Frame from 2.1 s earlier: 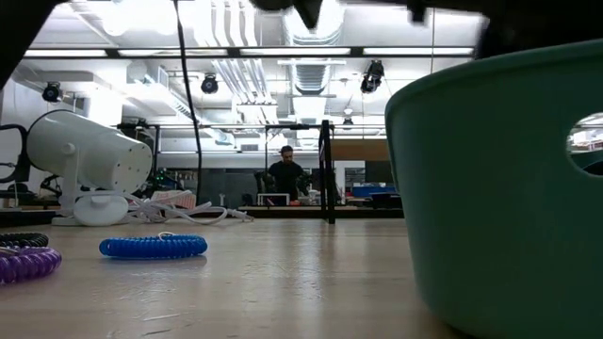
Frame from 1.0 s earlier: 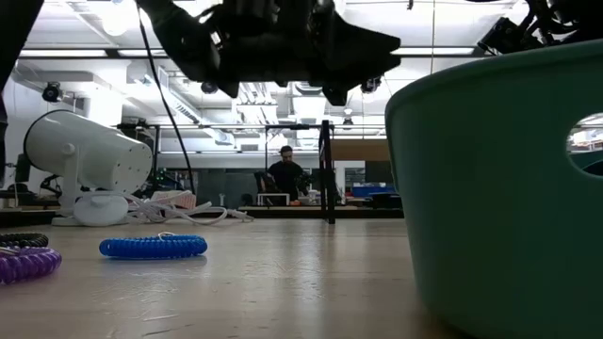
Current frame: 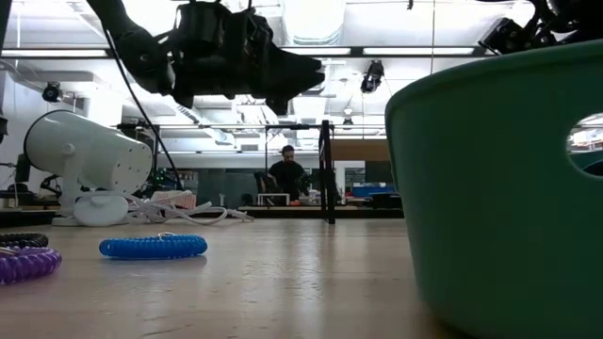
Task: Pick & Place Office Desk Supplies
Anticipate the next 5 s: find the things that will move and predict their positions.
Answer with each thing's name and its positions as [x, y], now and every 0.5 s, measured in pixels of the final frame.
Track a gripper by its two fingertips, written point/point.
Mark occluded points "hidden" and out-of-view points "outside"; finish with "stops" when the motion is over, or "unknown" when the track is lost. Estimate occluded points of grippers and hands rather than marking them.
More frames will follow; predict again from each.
robot's left gripper: [325, 75]/[320, 63] [324, 78]/[319, 66] [320, 103]/[315, 92] [322, 96]/[317, 84] [319, 107]/[314, 95] stops
robot's right gripper: [442, 149]/[441, 146] [442, 149]/[441, 146] [443, 150]/[444, 153] [437, 138]/[438, 142] [450, 105]/[451, 113] [492, 93]/[493, 103] [541, 120]/[544, 129] [578, 164]/[583, 172] [589, 205]/outside [576, 220]/[594, 247] [558, 211]/[571, 234]

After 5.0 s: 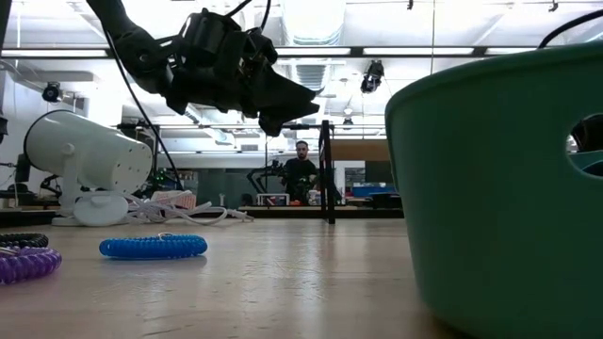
blue and yellow box: hidden hidden hidden hidden hidden [583, 92] [576, 28] hidden hidden hidden hidden
robot's right gripper: [558, 211]/[571, 234] [550, 221]/[563, 242] [557, 231]/[561, 237] [558, 233]/[558, 233] [541, 183]/[541, 183] [535, 74]/[535, 74] outside outside outside outside outside

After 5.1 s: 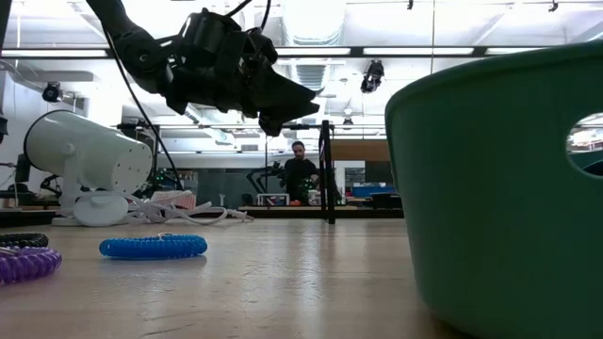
robot's left gripper: [319, 107]/[314, 96] [319, 107]/[314, 96] [319, 107]/[314, 96] [319, 107]/[314, 96] [319, 107]/[314, 96] [319, 107]/[314, 96] [319, 107]/[314, 96] [319, 108]/[314, 96] [310, 111]/[300, 97] stops
robot's right gripper: outside outside outside outside outside outside outside [477, 101]/[473, 109] [422, 114]/[420, 121] [399, 110]/[397, 115] [381, 121]/[378, 125]

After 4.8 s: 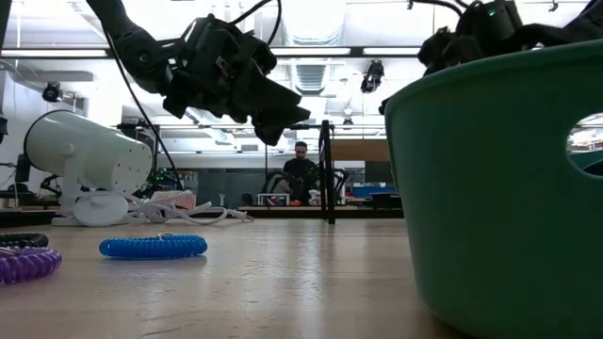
robot's left gripper: [309, 114]/[299, 99] [309, 114]/[299, 100] [309, 114]/[299, 100] [309, 114]/[299, 100] [309, 115]/[299, 100] [310, 137]/[308, 125] [267, 115]/[266, 101] [175, 115]/[181, 86] [150, 163]/[161, 142] [153, 208]/[161, 193] [151, 234]/[152, 230]

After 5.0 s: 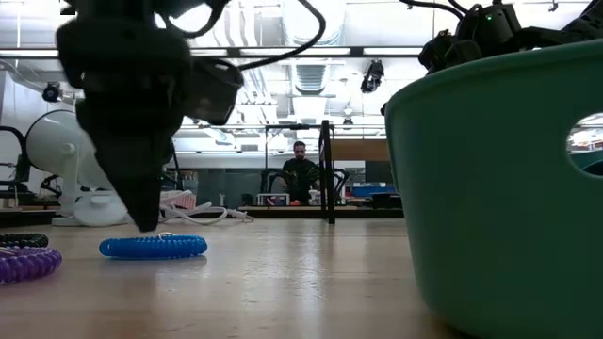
blue coil wristband: [153, 247] [155, 242] [181, 222] [263, 152] [400, 48] [486, 41] [535, 66] hidden hidden hidden hidden
green plastic basket: [507, 191] [507, 191] [507, 191] [507, 191] [507, 191] [507, 191] [505, 181] [502, 154] [498, 128] [498, 133] [512, 189]
robot's left gripper: [151, 231]/[152, 225] [148, 257]/[147, 258] [159, 255]/[159, 255] [226, 179]/[226, 178] [403, 34]/[405, 31] [472, 58]/[474, 56] [568, 82]/[572, 79] outside [582, 184]/[587, 184] [586, 177]/[591, 176] [596, 140]/[601, 139]

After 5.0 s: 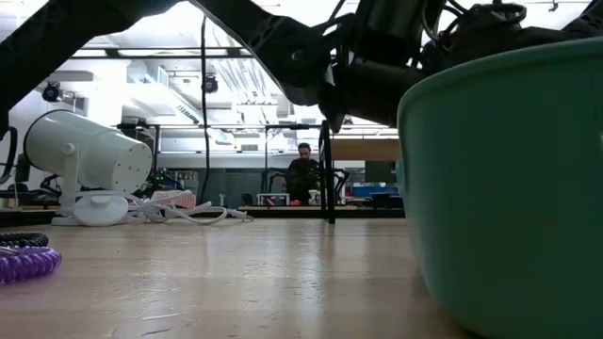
robot's left gripper: [596, 140]/[601, 139] [557, 166]/[561, 166] [559, 213]/[564, 214] [550, 213]/[574, 216] [536, 180]/[561, 179] [508, 144]/[530, 140] [425, 146]/[441, 144] [302, 87]/[300, 77] [266, 83]/[259, 72] [265, 83]/[259, 72] [263, 91]/[257, 81]
robot's right gripper: [382, 123]/[380, 125] [382, 123]/[380, 125] [382, 123]/[380, 126] [382, 123]/[380, 126] [382, 123]/[380, 126] [379, 105]/[377, 108] [379, 107]/[378, 111] [380, 113]/[379, 116] stops

